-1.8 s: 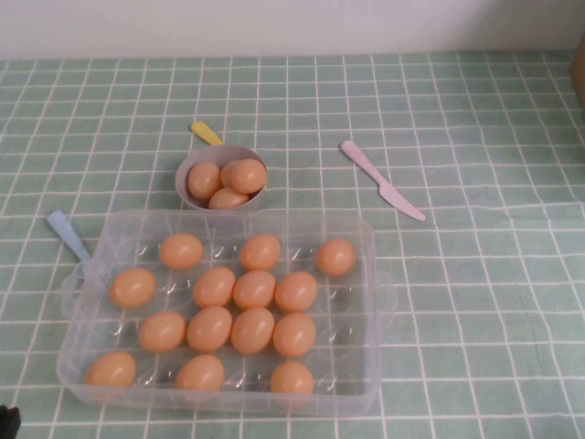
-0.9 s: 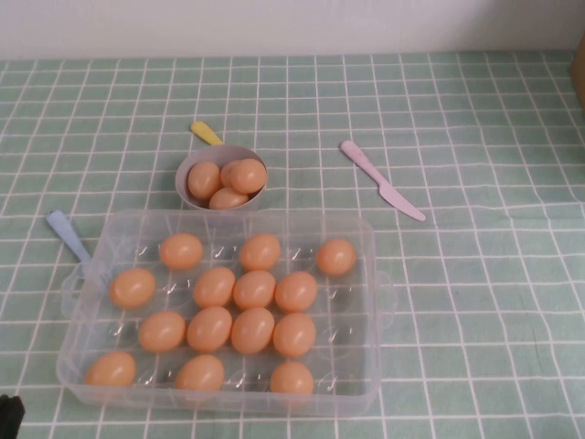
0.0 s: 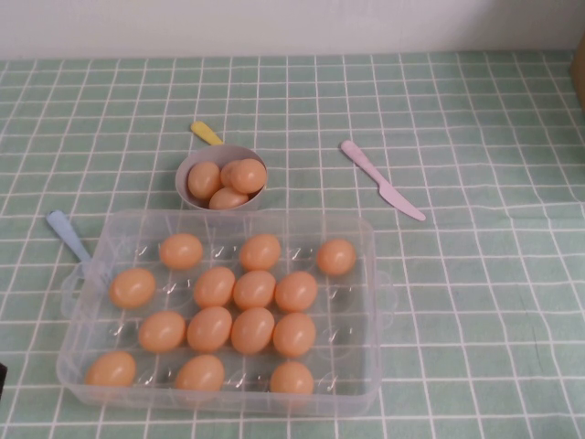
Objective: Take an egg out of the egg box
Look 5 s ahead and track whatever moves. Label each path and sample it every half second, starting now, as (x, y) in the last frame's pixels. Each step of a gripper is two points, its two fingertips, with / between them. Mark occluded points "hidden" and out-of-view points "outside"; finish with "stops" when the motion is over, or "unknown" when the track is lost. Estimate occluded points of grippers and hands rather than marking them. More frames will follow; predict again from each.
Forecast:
robot's left gripper: outside (64, 316)/(64, 316) (110, 334)/(110, 334) (134, 269)/(134, 269) (124, 247)/(138, 282) (125, 265)/(129, 303) (130, 265)/(133, 301) (133, 266)/(135, 302) (132, 268)/(135, 303) (134, 272)/(136, 306) (132, 275)/(134, 302)

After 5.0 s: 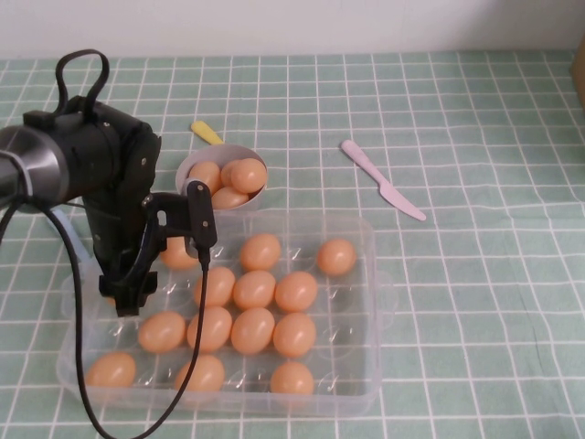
brown egg: (126, 288) (132, 215) (192, 172) hidden hidden hidden hidden hidden hidden (218, 149) (218, 149)
robot's left gripper: (132, 275)/(134, 302) (138, 198)/(147, 226) (228, 126)/(246, 146) (202, 135)/(219, 152) (202, 148)/(219, 165) (202, 137)/(219, 154) (209, 135)/(227, 151) (208, 134)/(230, 153) (202, 111)/(230, 135) (166, 68)/(169, 70) (85, 174)/(85, 175)

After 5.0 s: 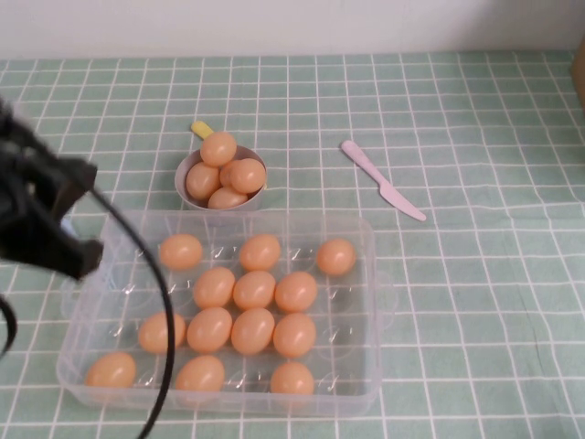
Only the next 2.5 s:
robot's left gripper: (85, 174)/(85, 175) (42, 267)/(43, 268) outside outside outside outside

